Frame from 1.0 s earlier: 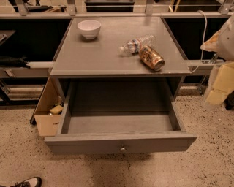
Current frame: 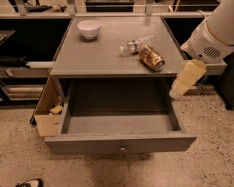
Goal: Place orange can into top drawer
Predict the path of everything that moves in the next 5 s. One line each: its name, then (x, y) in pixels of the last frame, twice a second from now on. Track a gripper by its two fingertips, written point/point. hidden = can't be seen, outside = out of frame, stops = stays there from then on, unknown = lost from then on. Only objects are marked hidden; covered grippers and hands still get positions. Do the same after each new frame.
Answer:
orange can: (152, 58) (152, 58) (152, 58) (152, 58) (152, 58) (152, 57) (151, 56) (150, 55) (147, 59) (147, 62) (146, 73)
robot gripper: (172, 96)/(174, 86) (168, 91)/(170, 81) (159, 78)/(161, 69) (149, 72)/(154, 63) (142, 68)/(149, 58) (145, 67)/(151, 57) (146, 66)/(152, 55) (147, 65)/(153, 54) (147, 69)/(151, 57) (147, 73)/(152, 61) (147, 85)/(151, 71)

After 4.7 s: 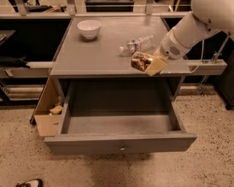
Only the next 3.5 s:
orange can: (147, 63) (146, 79) (144, 94) (140, 103) (138, 106) (135, 110) (135, 113) (136, 114)
robot gripper: (148, 74)/(152, 62) (146, 90)/(150, 75) (145, 106)/(149, 89) (142, 113)/(145, 97) (140, 116)/(143, 100) (137, 119)/(139, 104) (137, 121)/(140, 107) (138, 123)/(141, 108)

